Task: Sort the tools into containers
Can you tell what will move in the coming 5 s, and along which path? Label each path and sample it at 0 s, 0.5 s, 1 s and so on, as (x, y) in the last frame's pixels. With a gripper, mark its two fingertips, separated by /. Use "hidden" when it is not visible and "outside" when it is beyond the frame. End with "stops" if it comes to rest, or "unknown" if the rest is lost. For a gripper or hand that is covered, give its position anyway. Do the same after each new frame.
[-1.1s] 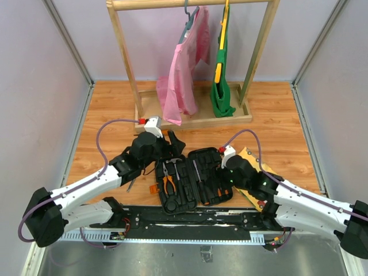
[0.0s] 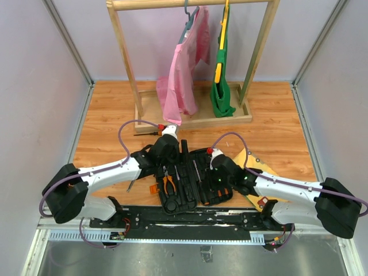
robot's left gripper: (176, 155)/(190, 156) (177, 155)/(190, 156) (187, 159)/(196, 161) (188, 160)/(197, 161) (188, 160)/(197, 161) (189, 160)/(196, 161) (191, 161)/(195, 162) (193, 162)/(195, 162) stops
robot's right gripper: (203, 186)/(205, 185) (202, 189)/(204, 188) (205, 185)/(207, 184) (203, 193)/(207, 191) (203, 197)/(207, 195) (204, 195)/(207, 194) stops

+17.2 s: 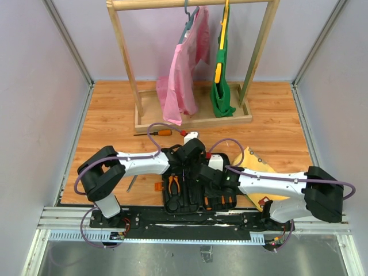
open black tool case: (197, 183) (196, 182) (196, 182) (195, 181) (194, 181) (194, 181) (193, 180) (192, 180) stops
robot's left gripper: (199, 167)/(199, 167) (192, 168)/(192, 168) (184, 167)/(184, 167) (184, 161)/(185, 161) (184, 161)/(185, 161) (173, 168)/(174, 168) (162, 176)/(164, 176) (162, 173)/(163, 172) (161, 173)/(163, 173) (162, 171)/(163, 171) (164, 169)/(166, 169)
robot's right gripper: (208, 193)/(210, 193) (207, 192)/(210, 191) (208, 183)/(211, 182) (207, 181)/(211, 179) (206, 187)/(211, 185) (211, 167)/(217, 165) (204, 157)/(211, 154) (196, 149)/(201, 146) (201, 149)/(205, 147) (204, 149)/(205, 148) (212, 155)/(214, 155)

